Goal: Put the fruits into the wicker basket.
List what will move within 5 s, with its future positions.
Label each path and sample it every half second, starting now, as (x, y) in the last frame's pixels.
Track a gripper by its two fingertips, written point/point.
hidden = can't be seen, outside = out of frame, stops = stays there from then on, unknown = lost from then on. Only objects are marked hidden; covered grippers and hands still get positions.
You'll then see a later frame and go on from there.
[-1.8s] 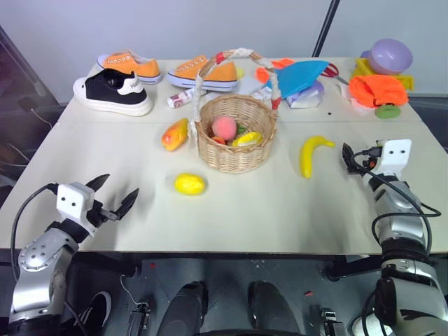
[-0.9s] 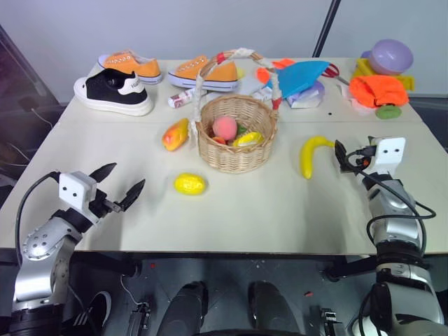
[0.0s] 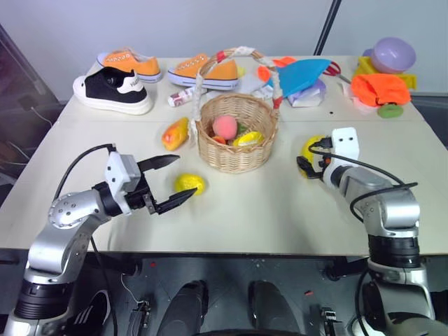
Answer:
yellow banana: (311, 151) (311, 151) (318, 149) (328, 139) (260, 125) (228, 124) (221, 130) (219, 130) (220, 130) stops
yellow lemon: (190, 183) (190, 183) (190, 183) (190, 183) (190, 183) (190, 183) (190, 183) (192, 183) (195, 183) (201, 178) (206, 171)
left gripper: (180, 157)/(197, 188) (187, 161)/(204, 192) (187, 160)/(204, 190) (185, 161)/(203, 189) (174, 162)/(193, 188) (172, 162)/(192, 188) (176, 162)/(196, 188) (181, 165)/(202, 188) (191, 166)/(211, 187) (194, 169)/(211, 185) (194, 171)/(209, 182)
right gripper: (297, 157)/(324, 139) (297, 162)/(322, 146) (313, 165)/(329, 153) (319, 158)/(334, 152) (263, 148)/(278, 138) (238, 142)/(255, 127) (234, 139)/(253, 118) (251, 170)/(265, 141) (259, 203)/(269, 167) stops

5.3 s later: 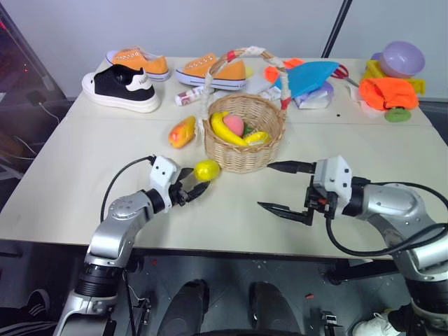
yellow lemon: (206, 170) (204, 175) (203, 174) (211, 128) (233, 113) (246, 121) (250, 124) (244, 123) (244, 123) (249, 124) (249, 124)
red-orange mango: (183, 132) (183, 132) (183, 132) (183, 132) hidden (183, 132) (183, 132) (178, 132) (178, 126) (174, 125) (197, 117)
left gripper: (195, 169)/(211, 181) (192, 167)/(214, 180) (197, 165)/(216, 174) (202, 119)/(226, 129) (194, 107)/(219, 118) (168, 119)/(193, 132) (152, 115)/(178, 125) (167, 123)/(188, 132) (169, 124)/(187, 134) (161, 128)/(184, 137) (184, 122)/(209, 130)
right gripper: (257, 202)/(267, 166) (255, 201)/(265, 165) (252, 200)/(262, 163) (262, 178)/(278, 144) (267, 161)/(286, 131) (264, 166)/(282, 137) (254, 178)/(270, 146) (254, 174)/(270, 142) (255, 171)/(272, 139) (258, 168)/(276, 137) (260, 160)/(280, 130)

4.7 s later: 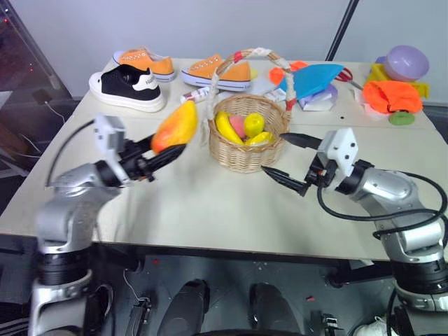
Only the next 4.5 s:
yellow banana: (227, 128) (220, 129) (218, 129) (219, 129) (219, 127) (232, 122) (310, 126) (359, 135) stops
yellow lemon: (253, 125) (247, 124) (250, 125) (255, 126) (254, 126) (269, 122) (355, 136) (406, 155) (405, 159) (402, 158)
red-orange mango: (175, 129) (212, 109) (235, 117) (241, 128) (241, 126) (255, 122) (336, 131) (386, 145) (387, 149) (384, 148)
wicker basket: (249, 129) (241, 129) (238, 129) (239, 129) (239, 127) (254, 121) (335, 129) (382, 143) (380, 147) (378, 146)
left gripper: (161, 133)/(186, 144) (200, 114)/(224, 120) (217, 105)/(242, 111) (176, 128)/(201, 143) (145, 147)/(170, 166) (151, 148)/(175, 167) (191, 143)/(209, 166) (219, 142)/(232, 169) (218, 147)/(230, 172) (208, 144)/(223, 169)
right gripper: (260, 166)/(279, 135) (260, 155)/(282, 127) (261, 151)/(283, 123) (267, 130)/(294, 111) (273, 107)/(292, 99) (293, 98)/(303, 95) (386, 116)/(395, 111) (437, 134)/(447, 131) (433, 139)/(447, 140) (398, 141)/(445, 141)

